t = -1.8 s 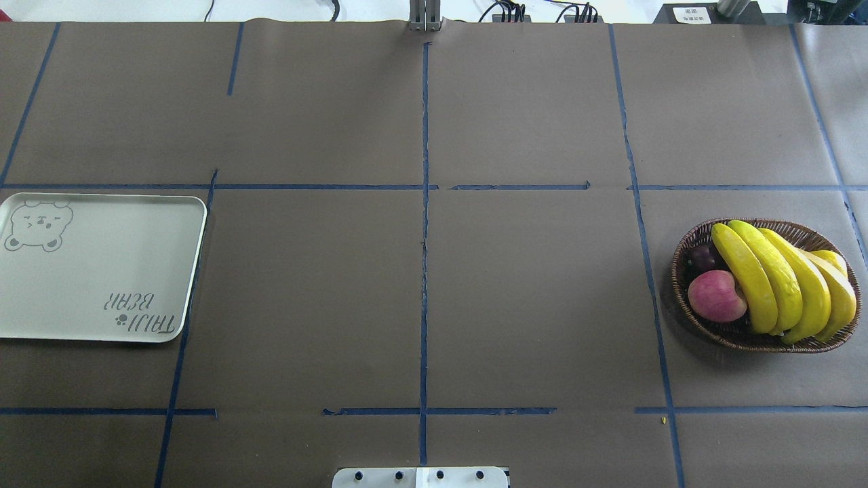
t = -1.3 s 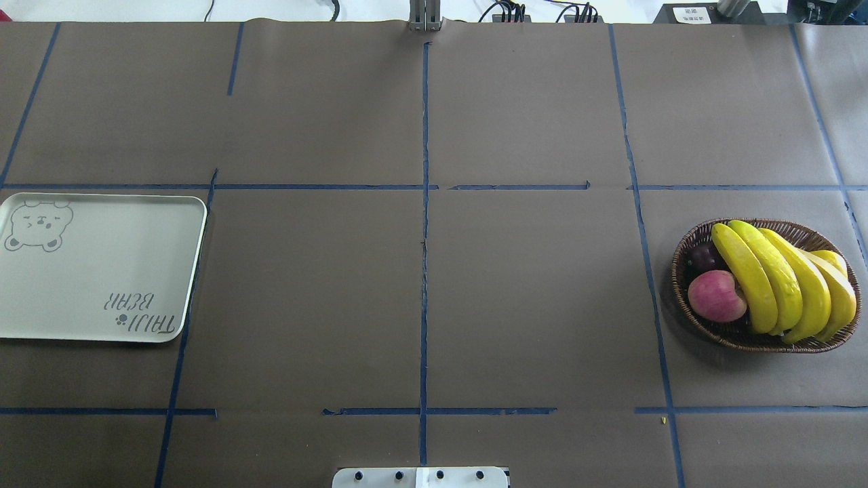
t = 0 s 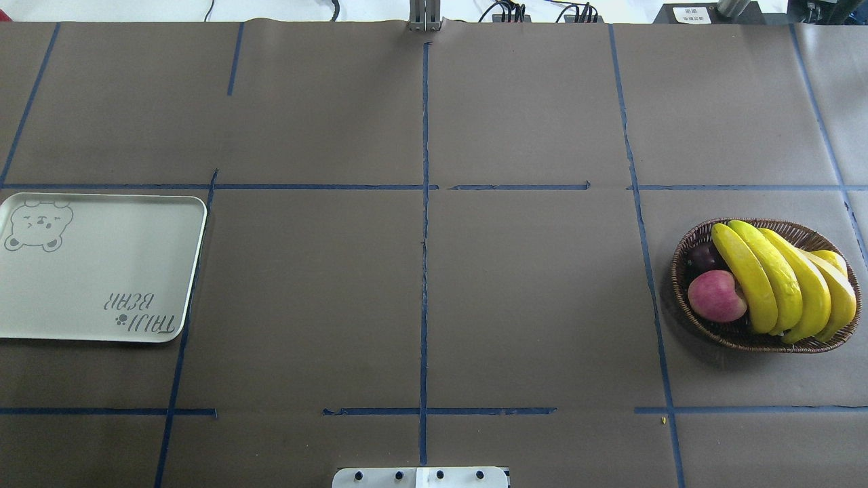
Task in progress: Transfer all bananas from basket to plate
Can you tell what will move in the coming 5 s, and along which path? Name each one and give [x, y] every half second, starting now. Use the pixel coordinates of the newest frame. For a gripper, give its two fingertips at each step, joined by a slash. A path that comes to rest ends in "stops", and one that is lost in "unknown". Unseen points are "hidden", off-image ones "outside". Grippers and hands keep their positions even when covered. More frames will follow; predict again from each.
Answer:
robot's right gripper: outside outside outside [784, 203]/[841, 194] [746, 244]/[795, 232] [731, 270]/[771, 258] [732, 283]/[765, 272] [739, 287]/[770, 277] stops

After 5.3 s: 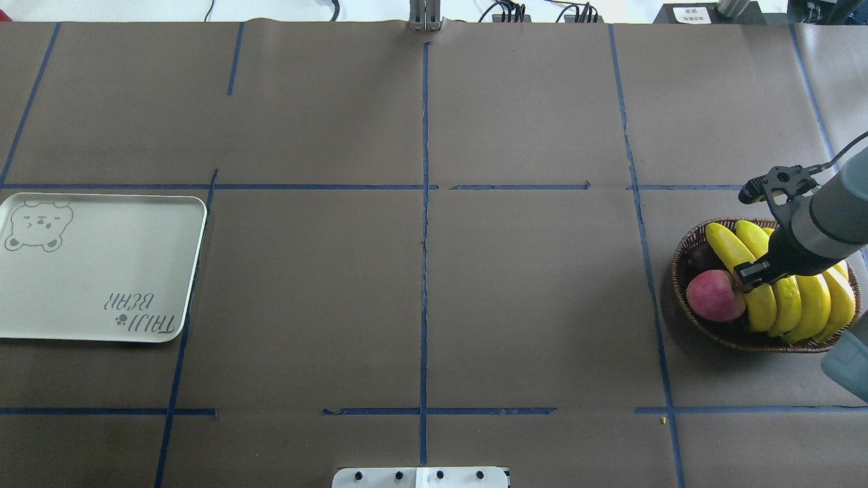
yellow banana: [745, 275] [752, 259] [757, 238] [631, 206] [513, 235] [435, 273] [416, 278] [412, 281] [411, 285] [390, 274] [352, 251]
robot's left gripper: outside outside outside outside [19, 132]/[59, 107] [216, 141]/[256, 99] [344, 208]/[389, 169] [395, 255]/[442, 221] [410, 267]/[446, 243] [419, 255]/[436, 244] [371, 223]/[387, 211]
robot's right gripper: [742, 286]/[763, 279] [767, 270]/[788, 264] [756, 250]/[778, 244] [613, 210]/[635, 211] [489, 261]/[510, 264] [419, 293]/[441, 294] [408, 295]/[431, 296] [402, 294]/[425, 295] [403, 295]/[426, 296] [402, 295]/[435, 296] [422, 293]/[479, 296]

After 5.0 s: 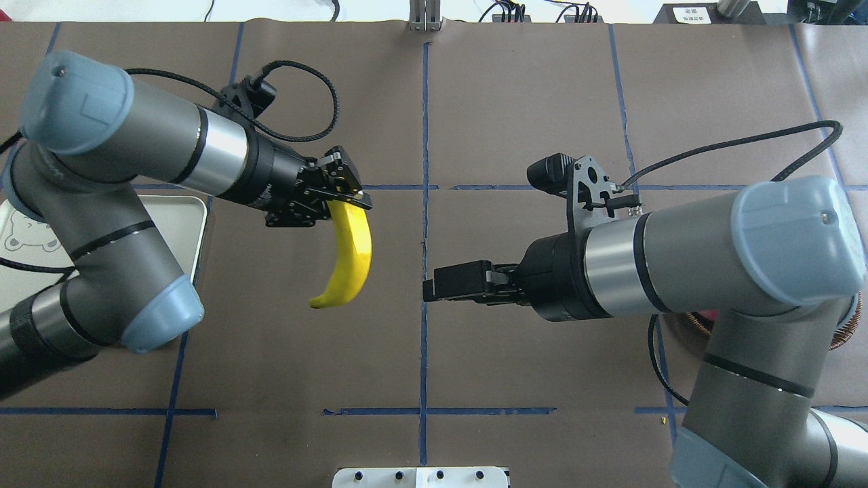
yellow banana: [349, 249] [185, 225] [47, 248] [19, 260] stops
robot's left gripper: [359, 218]/[375, 206] [186, 194]/[202, 186] [52, 225]/[70, 220] [18, 244]/[37, 240] [4, 239]/[48, 231] [0, 215]/[56, 204] [41, 181]/[94, 162] [97, 187]/[147, 163] [103, 190]/[153, 165] stops
robot's right gripper: [427, 289]/[484, 293] [494, 230]/[552, 244] [539, 199]/[598, 216] [541, 199]/[601, 215] [547, 193]/[607, 208] [611, 215]/[673, 217] [725, 253]/[787, 245] [756, 270]/[812, 263] [758, 277]/[804, 272] [751, 288]/[796, 282] [751, 291]/[795, 285]

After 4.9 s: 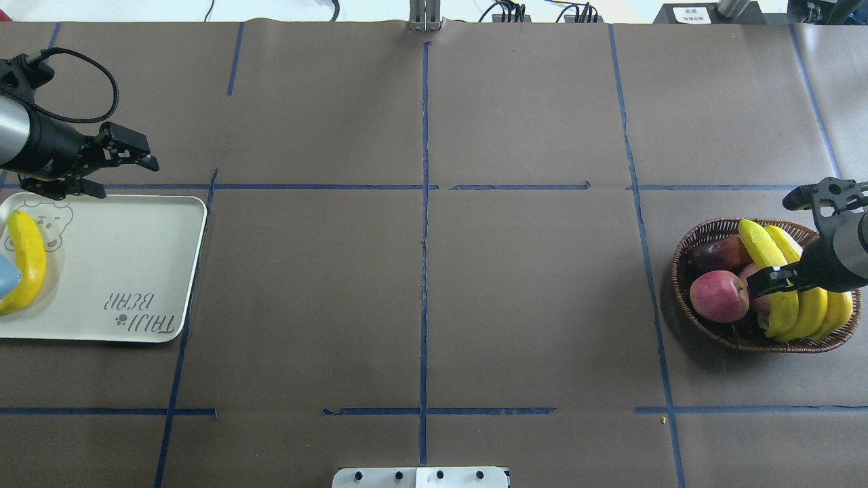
yellow banana: [774, 277] [768, 277] [765, 274] [764, 274] [766, 264] [707, 227] [569, 200] [465, 218] [430, 245] [423, 252] [423, 256]
robot's left gripper: [104, 190]/[154, 166] [105, 191]/[155, 167] [112, 192]/[162, 169] [113, 192]/[163, 169] [113, 193]/[163, 169] [121, 193]/[171, 169] [193, 180]/[239, 150] [265, 176]/[305, 136] [357, 207]/[400, 164] [392, 232]/[436, 193] [413, 242]/[453, 208]
robot's right gripper: [750, 291]/[795, 285] [757, 291]/[785, 287] [760, 291]/[784, 288] [761, 291]/[781, 289] [763, 279]/[784, 275] [721, 248]/[741, 245] [556, 211]/[576, 215] [451, 243]/[473, 247] [416, 271]/[439, 273] stops

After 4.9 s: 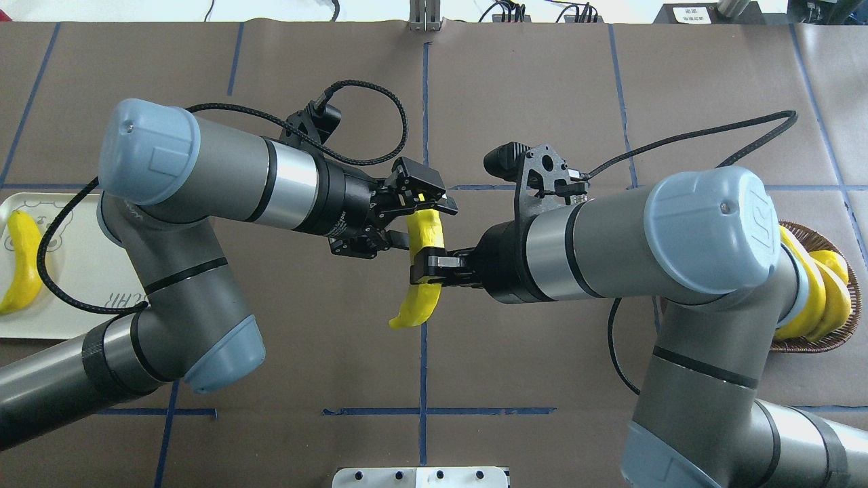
yellow banana: [423, 255] [423, 257] [402, 244] [183, 241] [102, 251] [67, 253] [62, 255] [69, 256] stops
robot's left gripper: [411, 242]/[452, 207] [426, 228]/[442, 214] [379, 203]/[394, 189] [198, 207]/[214, 198] [99, 229]/[116, 222] [70, 230]/[88, 223] [47, 227]/[79, 217] [50, 215]/[103, 199] [81, 217]/[136, 200] [142, 241]/[194, 221] [157, 246]/[208, 225]
robot's right gripper: [412, 275]/[435, 277] [404, 273]/[449, 277] [406, 265]/[467, 271] [444, 237]/[506, 248] [478, 216]/[540, 229] [483, 211]/[544, 225] [489, 207]/[551, 221] [535, 198]/[598, 208] [685, 204]/[749, 197] [800, 240]/[861, 233] [802, 259]/[854, 263]

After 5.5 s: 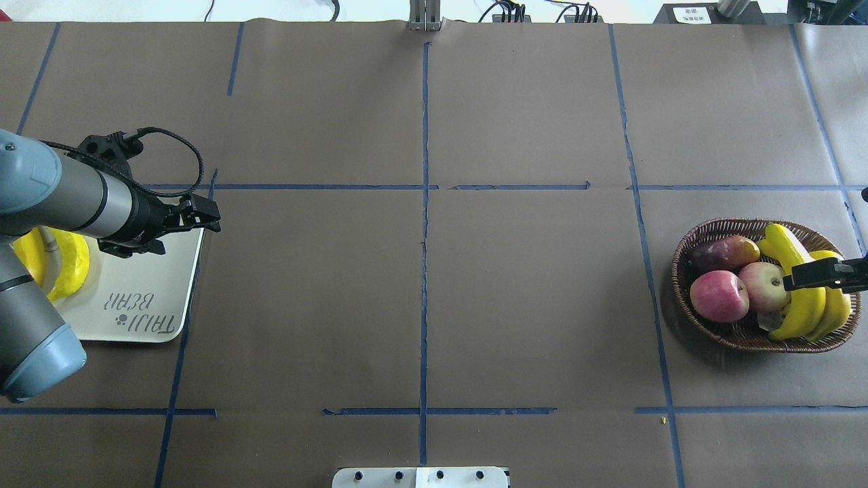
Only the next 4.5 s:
yellow banana: [802, 282] [801, 282] [799, 281] [798, 282] [795, 281] [792, 279] [762, 259] [719, 231] [614, 208] [480, 239]
robot's left gripper: [163, 246]/[214, 226] [168, 245]/[218, 225] [168, 245]/[219, 225] [169, 247]/[220, 227] [170, 247]/[220, 227] [170, 248]/[221, 228] [170, 248]/[221, 228] [175, 247]/[226, 227] [243, 225]/[289, 196] [315, 217]/[356, 181]
robot's right gripper: [786, 283]/[839, 285] [784, 298]/[833, 300] [783, 303]/[822, 304] [785, 302]/[824, 303] [787, 301]/[812, 301] [784, 297]/[806, 297] [784, 292]/[805, 291] [729, 245]/[748, 244] [564, 230]/[585, 232] [462, 269]/[485, 270]

